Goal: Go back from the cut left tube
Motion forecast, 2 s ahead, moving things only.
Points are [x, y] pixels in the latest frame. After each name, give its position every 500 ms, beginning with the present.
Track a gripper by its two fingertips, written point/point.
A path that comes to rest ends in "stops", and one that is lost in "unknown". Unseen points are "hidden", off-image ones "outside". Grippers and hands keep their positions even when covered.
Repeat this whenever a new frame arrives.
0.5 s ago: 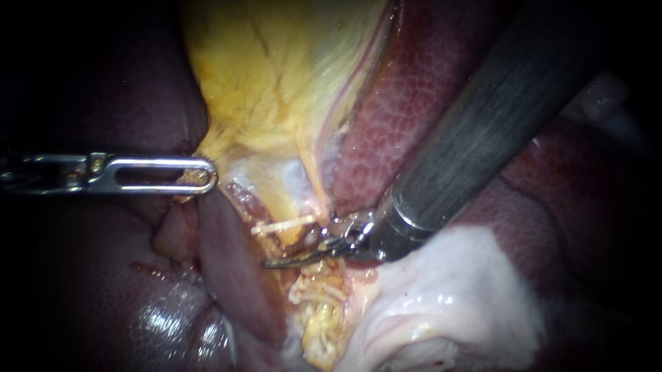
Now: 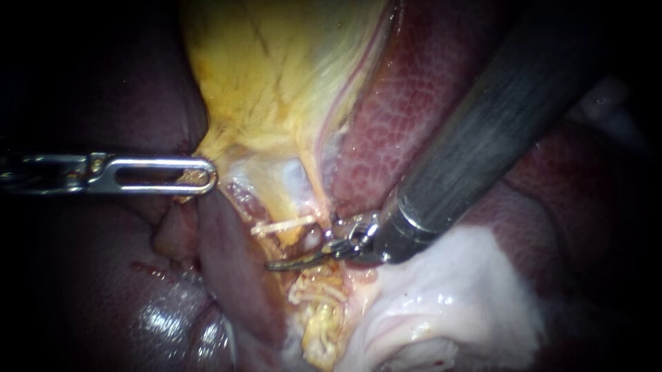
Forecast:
yellow gallbladder: [283, 91] [283, 91] [283, 91] [289, 92] [310, 94]
left gripper: [216, 176]/[213, 180] [216, 176]/[213, 180] [216, 176]/[213, 180] [227, 180]/[223, 185] [277, 191]/[274, 196]
right gripper: [266, 269]/[268, 265] [281, 286]/[279, 254] [355, 275]/[335, 232] [396, 241]/[379, 193] [414, 227]/[398, 177]

